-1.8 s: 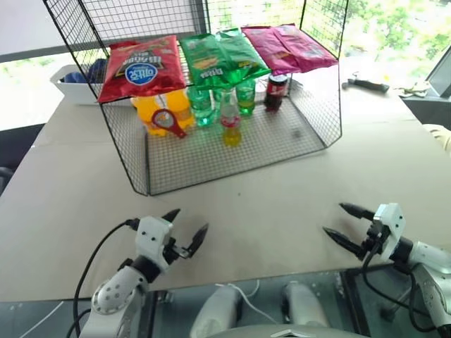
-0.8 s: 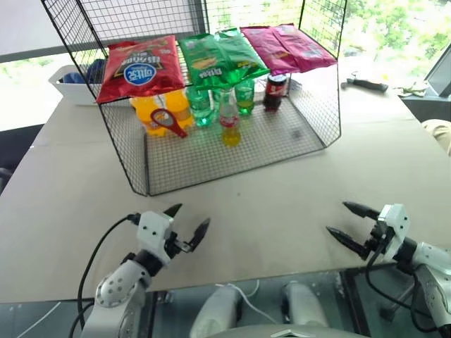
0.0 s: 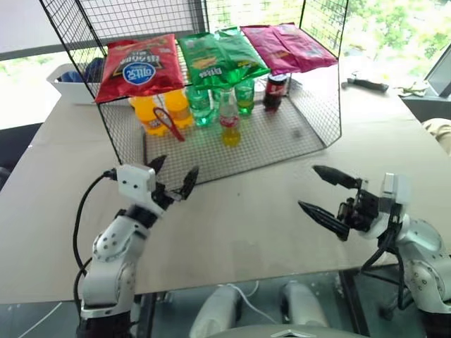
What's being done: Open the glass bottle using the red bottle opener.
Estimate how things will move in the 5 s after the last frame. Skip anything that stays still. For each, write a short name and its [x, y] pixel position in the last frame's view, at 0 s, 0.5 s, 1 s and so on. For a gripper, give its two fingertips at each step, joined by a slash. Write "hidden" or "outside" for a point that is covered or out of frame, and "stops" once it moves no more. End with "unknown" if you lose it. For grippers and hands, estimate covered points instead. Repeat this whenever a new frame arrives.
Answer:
red bottle opener: [168, 123] [166, 121] [166, 121] [170, 122] [174, 124] [181, 125] [187, 124] [193, 124] [212, 132] [238, 147] [254, 157]
left gripper: [167, 155]/[198, 165] [147, 127]/[183, 129] [149, 118]/[180, 117] [160, 121]/[180, 118] [171, 123]/[180, 119] [180, 123]/[186, 119] [186, 123]/[191, 119] [192, 122]/[196, 118] [214, 129]/[219, 125] [242, 143]/[246, 141] [260, 154]/[264, 153]
right gripper: [312, 167]/[297, 201] [301, 151]/[286, 189] [300, 148]/[283, 187] [299, 149]/[282, 186] [297, 149]/[280, 185] [296, 148]/[276, 177] [291, 150]/[270, 174] [286, 152]/[265, 171] [282, 149]/[263, 168] [262, 168]/[250, 186] [253, 180]/[248, 189]

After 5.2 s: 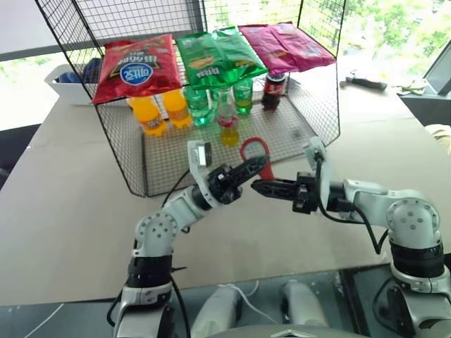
red bottle opener: [258, 159] [256, 170] [295, 156] [312, 128] [312, 127] [311, 129] [317, 119] [325, 112] [331, 107] stops
glass bottle with yellow drink: [230, 120] [230, 120] [230, 120] [230, 120] [230, 120] [233, 119] [234, 119] [241, 133] [248, 163] [247, 171] [246, 173]
red metal bottle cap: [228, 89] [228, 89] [228, 89] [228, 89] [228, 89] [229, 88] [232, 88] [242, 100] [247, 129] [247, 142] [246, 145]
left gripper: [265, 157]/[269, 156] [264, 162]/[269, 163] [220, 141]/[236, 146] [214, 122]/[239, 132] [219, 113]/[246, 121] [223, 107]/[251, 112] [226, 107]/[251, 112] [237, 123]/[260, 132] [249, 156]/[271, 167] [245, 143]/[276, 167] [252, 139]/[275, 160]
right gripper: [254, 181]/[250, 186] [253, 192]/[249, 196] [286, 173]/[282, 177] [305, 142]/[301, 145] [308, 139]/[302, 143] [308, 140]/[302, 144] [314, 130]/[307, 133] [321, 123]/[314, 126] [327, 118]/[320, 120] stops

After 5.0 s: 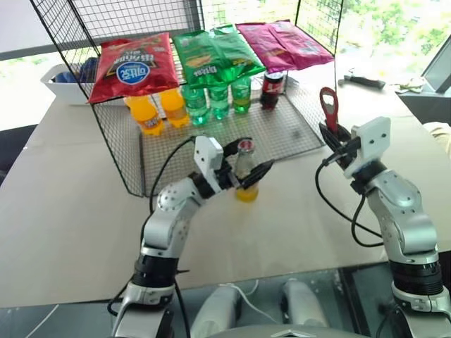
red bottle opener: [330, 110] [327, 110] [278, 137] [278, 139] [267, 142] [256, 145] [251, 144] [250, 142] [249, 137] [268, 112] [273, 113]
red metal bottle cap: [246, 145] [251, 150] [258, 151] [249, 143] [246, 143] [243, 144] [242, 143] [242, 143] [243, 140] [246, 141] [233, 217]
left gripper: [252, 139]/[275, 160] [251, 149]/[273, 165] [254, 148]/[277, 167] [247, 144]/[271, 159] [244, 145]/[268, 159] [241, 146]/[265, 159] [239, 146]/[264, 157] [239, 145]/[264, 157] [242, 144]/[267, 156] [245, 143]/[268, 156] [238, 150]/[266, 171]
right gripper: [326, 120]/[319, 123] [323, 119]/[316, 122] [283, 142]/[276, 146] [283, 137]/[278, 144] [274, 135]/[270, 141] [265, 133]/[262, 139] [259, 133]/[256, 139] [258, 129]/[256, 135] [258, 118]/[256, 125] [279, 96]/[276, 102] [285, 103]/[282, 108]

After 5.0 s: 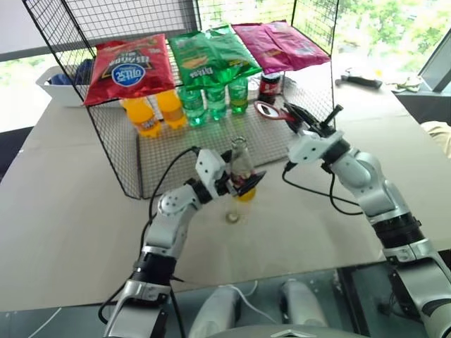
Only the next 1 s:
red bottle opener: [273, 113] [282, 127] [284, 180]
red metal bottle cap: [233, 217] [223, 215] [215, 217]
left gripper: [238, 150]/[266, 171] [239, 155]/[263, 178] [233, 172]/[252, 197]
right gripper: [285, 103]/[282, 108] [290, 123]/[285, 130] [296, 162]/[280, 183]

